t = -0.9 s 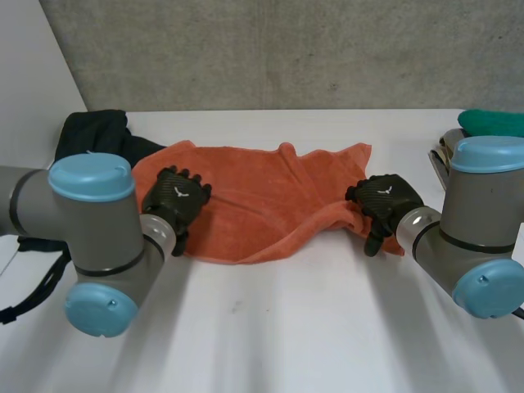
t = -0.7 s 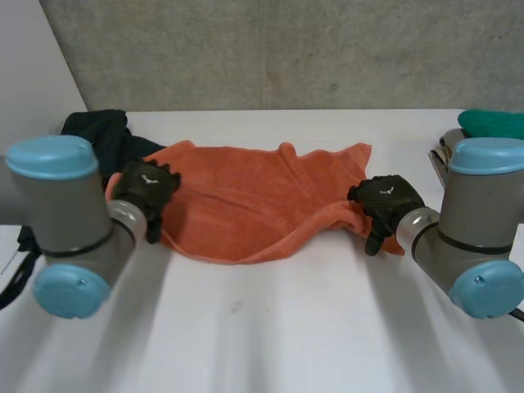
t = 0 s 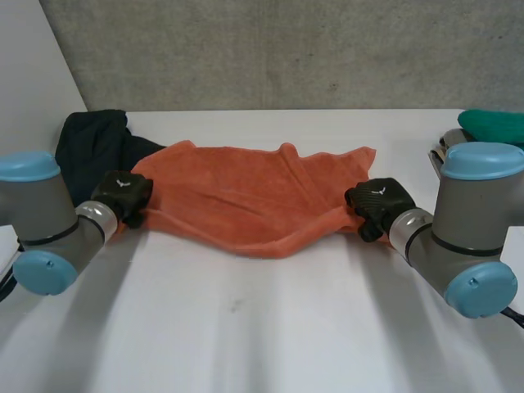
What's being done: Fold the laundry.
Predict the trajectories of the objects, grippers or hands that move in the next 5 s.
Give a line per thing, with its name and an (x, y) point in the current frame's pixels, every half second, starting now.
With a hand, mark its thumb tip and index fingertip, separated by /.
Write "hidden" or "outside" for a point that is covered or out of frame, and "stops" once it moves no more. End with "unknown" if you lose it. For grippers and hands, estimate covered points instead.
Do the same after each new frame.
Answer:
orange towel: (250, 200) (270, 151) (242, 45) (255, 151) (261, 198) (262, 204) (262, 208) (262, 205) (265, 224) (266, 229) (263, 216)
left robot hand: (137, 222)/(147, 202) (55, 87)/(59, 63) outside (117, 207)/(124, 190) (115, 212)/(122, 194) (109, 224)/(118, 205) (103, 227)/(113, 208) (102, 214)/(111, 197) (90, 265)/(106, 246) (99, 243)/(120, 221) (137, 182)/(155, 145)
right robot hand: (364, 234)/(350, 205) (446, 126)/(422, 95) outside (395, 237)/(378, 205) (398, 241)/(384, 220) (408, 253)/(393, 233) (414, 272)/(392, 237) (405, 271)/(386, 245) (436, 281)/(422, 271) (435, 239)/(421, 228) (396, 191)/(383, 153)

